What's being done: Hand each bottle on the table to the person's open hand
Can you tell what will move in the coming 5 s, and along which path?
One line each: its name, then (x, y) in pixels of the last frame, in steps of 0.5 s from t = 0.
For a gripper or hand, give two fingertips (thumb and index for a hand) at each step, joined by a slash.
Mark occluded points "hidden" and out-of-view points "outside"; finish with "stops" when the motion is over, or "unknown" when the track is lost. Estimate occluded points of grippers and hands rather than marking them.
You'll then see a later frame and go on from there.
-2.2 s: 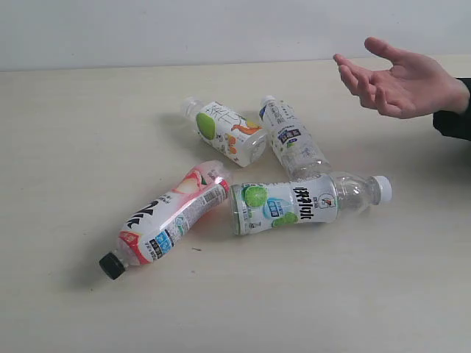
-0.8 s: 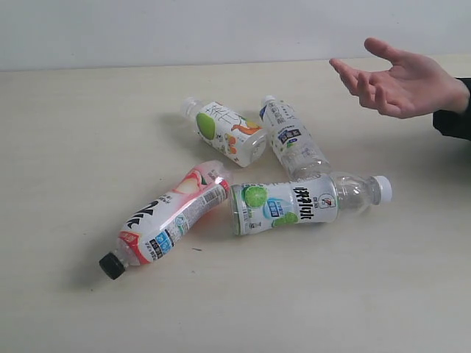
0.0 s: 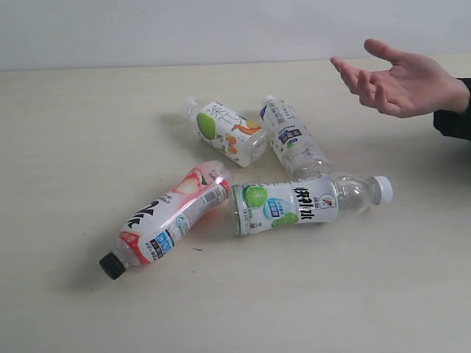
clear bottle with lime label and white cap: (308, 202) (308, 202) (308, 202) (308, 202) (308, 202) (308, 204) (316, 221) (347, 180) (384, 115) (407, 99) (405, 117)
black robot gripper: outside (383, 79)/(401, 68) (278, 147)/(288, 121) (278, 210)/(278, 173) (279, 223)/(279, 183) (274, 243)/(274, 197) (274, 252)/(274, 207) (292, 187)/(310, 150) (316, 98)/(356, 70) (352, 76)/(401, 54) (354, 95)/(400, 73)
person's hand: (367, 43)/(333, 60) (364, 39)/(330, 50) (372, 43)/(339, 59) (364, 40)/(336, 56) (363, 41)/(336, 57) (366, 44)/(338, 61) (365, 52)/(336, 68) (363, 56)/(333, 72) (362, 57)/(331, 74) (362, 71)/(317, 86) (357, 79)/(314, 93)

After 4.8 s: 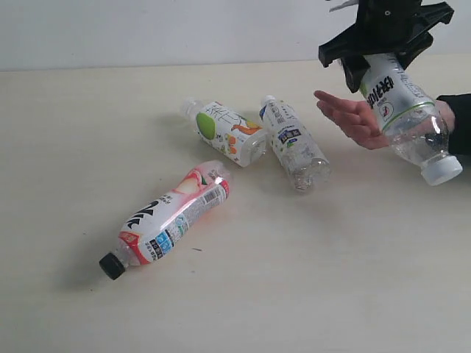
clear bottle with lime label and white cap: (405, 114) (405, 121) (400, 123) (398, 124) (396, 126) (392, 122) (378, 91) hidden hidden hidden hidden
black robot gripper: (353, 92)/(400, 70) (356, 99)/(401, 78) (350, 101)/(397, 80) (344, 101)/(400, 79) (337, 101)/(402, 79) (329, 71)/(394, 49) outside outside outside outside outside
person's hand: (364, 78)/(316, 93) (346, 82)/(311, 93) (364, 85)/(321, 93) (377, 90)/(320, 103) (390, 95)/(319, 113) (394, 96)/(318, 114) (383, 72)/(316, 90) outside outside outside outside

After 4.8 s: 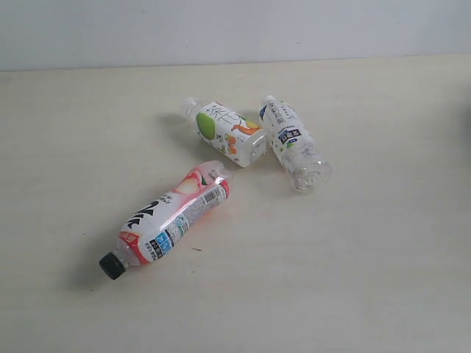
black robot gripper: outside outside outside outside outside outside outside (249, 149)/(249, 122) (236, 216)/(209, 173) (223, 234)/(187, 180) (215, 242)/(179, 188)
person's hand: outside outside outside (392, 7)/(363, 17) (314, 37)/(262, 71) (315, 35)/(264, 64) (316, 34)/(266, 59) (318, 34)/(268, 59) (317, 35)/(268, 58) (315, 36)/(269, 57) (314, 37)/(270, 54)

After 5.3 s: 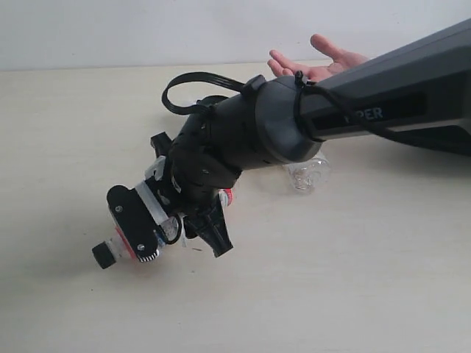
pink peach bottle with black cap: (167, 218) (146, 152) (324, 21) (350, 55) (332, 79) (329, 76) (327, 79) (323, 79) hidden hidden hidden
black robot gripper: (211, 246)/(177, 193) (175, 206)/(171, 143) (291, 26)/(335, 6) (325, 63)/(374, 44) (313, 94)/(355, 77) (307, 91)/(353, 75) (306, 81)/(367, 67) (354, 33)/(416, 14) outside outside outside
person's hand: (314, 38)/(272, 52) (315, 37)/(271, 54) (316, 38)/(271, 55) (318, 39)/(272, 57) (324, 38)/(276, 58) (323, 35)/(280, 59) (321, 34)/(278, 59) (320, 31)/(276, 63) outside outside outside

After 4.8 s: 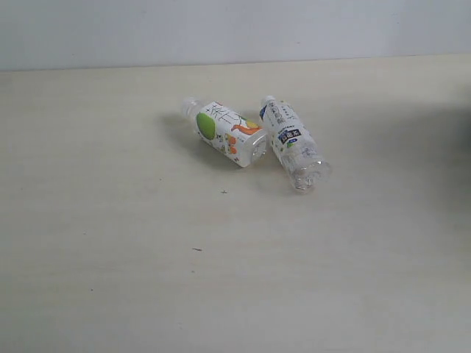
black robot gripper: outside outside outside outside outside outside outside outside outside (303, 129)/(339, 125) (237, 104)/(266, 87)

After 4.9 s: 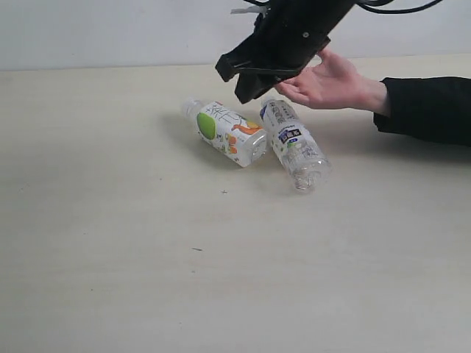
tea bottle with green and orange label: (226, 132) (226, 132) (226, 132) (226, 132) (226, 132) (227, 133) (224, 126) (248, 112) (290, 93) (314, 83) (312, 86)
black robot gripper: (242, 102)/(271, 85) (205, 118)/(237, 94) (205, 127)/(238, 100) (205, 134)/(239, 105) (205, 134)/(238, 107) (210, 150)/(240, 121) (209, 142)/(240, 115) (230, 124)/(266, 99) (267, 100)/(309, 78) (290, 81)/(340, 61) (291, 69)/(350, 50)
person's hand: (311, 36)/(260, 55) (310, 36)/(260, 55) (310, 36)/(260, 55) (310, 37)/(260, 55) (310, 37)/(260, 56) (311, 43)/(261, 64) (310, 42)/(261, 62) (315, 44)/(261, 62) (324, 50)/(263, 64) (328, 51)/(264, 66) (323, 47)/(264, 68)

